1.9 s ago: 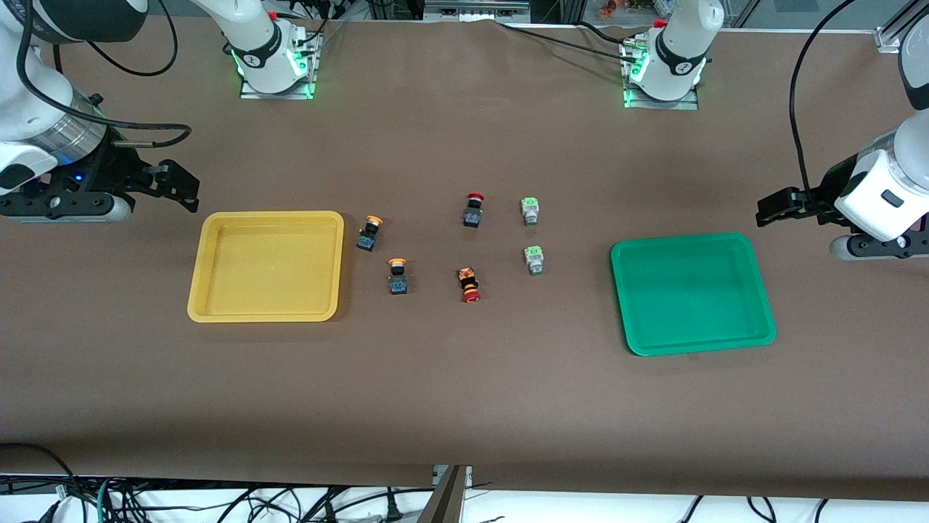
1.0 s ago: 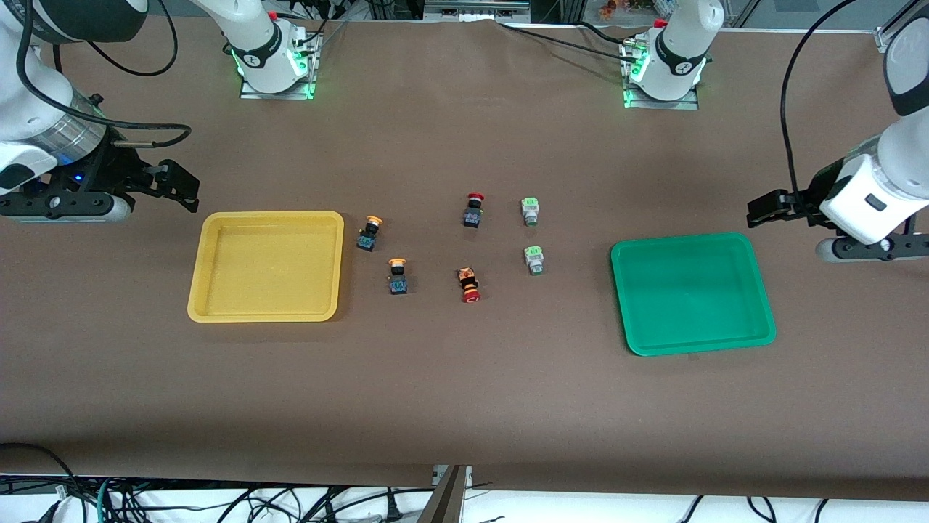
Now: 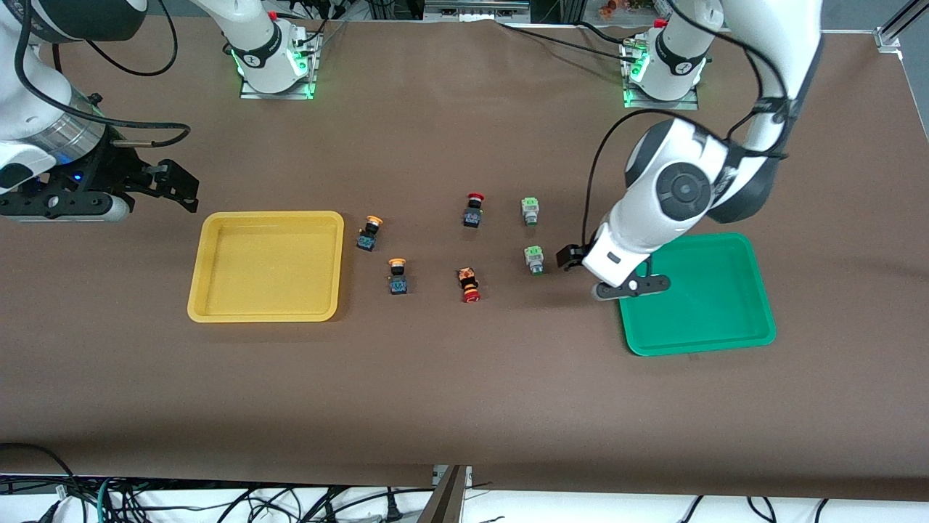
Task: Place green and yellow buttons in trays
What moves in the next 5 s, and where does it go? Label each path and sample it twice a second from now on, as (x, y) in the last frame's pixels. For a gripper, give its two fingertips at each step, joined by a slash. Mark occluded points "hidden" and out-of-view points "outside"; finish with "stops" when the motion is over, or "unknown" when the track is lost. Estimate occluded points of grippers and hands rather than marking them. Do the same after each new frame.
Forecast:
green button: (534, 260) (534, 260) hidden hidden hidden hidden hidden (694, 291) (717, 282) stops
yellow button with dark body: (369, 234) (369, 234) (369, 234) (369, 234) (369, 234) (369, 234) (369, 234) (369, 234) (367, 233) (361, 232) (330, 240)
robot's left gripper: (567, 266)/(609, 261) (541, 269)/(580, 263) (524, 263)/(562, 259) (515, 259)/(553, 257) (520, 258)/(544, 256) (536, 270)/(552, 268) (616, 289)/(635, 290) (694, 285)/(711, 288) (708, 277)/(724, 278) (709, 271)/(727, 273) (674, 280)/(712, 283)
robot's right gripper: (135, 208)/(193, 208) (138, 208)/(196, 207) (139, 210)/(197, 209) (148, 222)/(206, 220) (198, 239)/(253, 234) (236, 257)/(285, 251) (294, 243)/(337, 246) (342, 232)/(378, 244) (352, 232)/(383, 243) (361, 236)/(377, 241) (310, 245)/(327, 249)

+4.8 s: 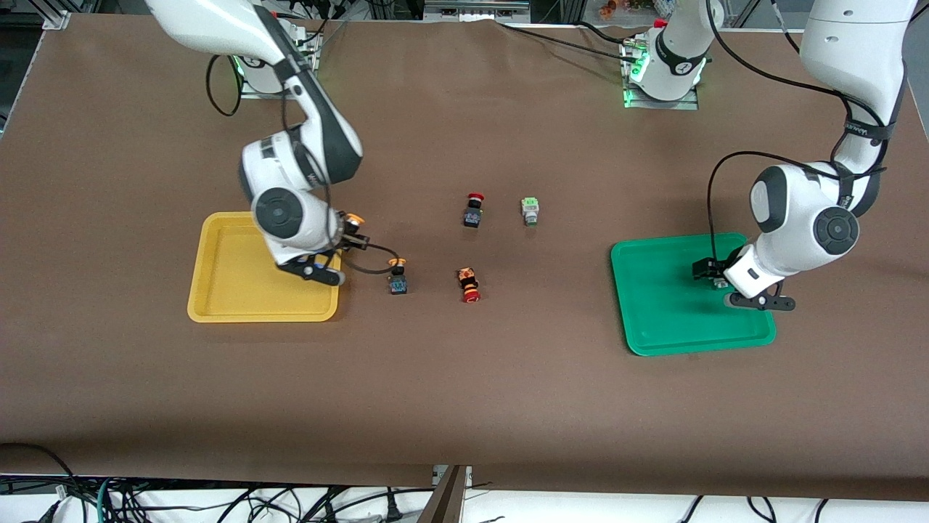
green button: (530, 211) (530, 211) (530, 211) hidden hidden hidden hidden (668, 273) (663, 279) stops
yellow button with dark body: (348, 231) (290, 260) (270, 272) (273, 272) (273, 272) (273, 272) hidden hidden (273, 272) stops
yellow button with dark body: (398, 276) (398, 276) (398, 276) (398, 276) (397, 277) (395, 280) (348, 275) (326, 272) (318, 270) stops
robot's left gripper: (695, 277)/(731, 280) (613, 271)/(651, 273) (542, 239)/(580, 240) (519, 216)/(555, 216) (509, 202)/(543, 200) (519, 205)/(534, 204) (572, 241)/(588, 240) (662, 264)/(679, 267) (648, 272)/(664, 274) (662, 285)/(704, 290) (710, 250)/(762, 255)
robot's right gripper: (337, 236)/(354, 241) (262, 268)/(279, 270) (262, 272)/(290, 275) (325, 268)/(362, 275) (382, 273)/(417, 278) (392, 279)/(409, 282) (333, 273)/(351, 275) (306, 266)/(324, 267) (290, 270)/(330, 271) (250, 238)/(297, 237) (189, 202)/(241, 199)

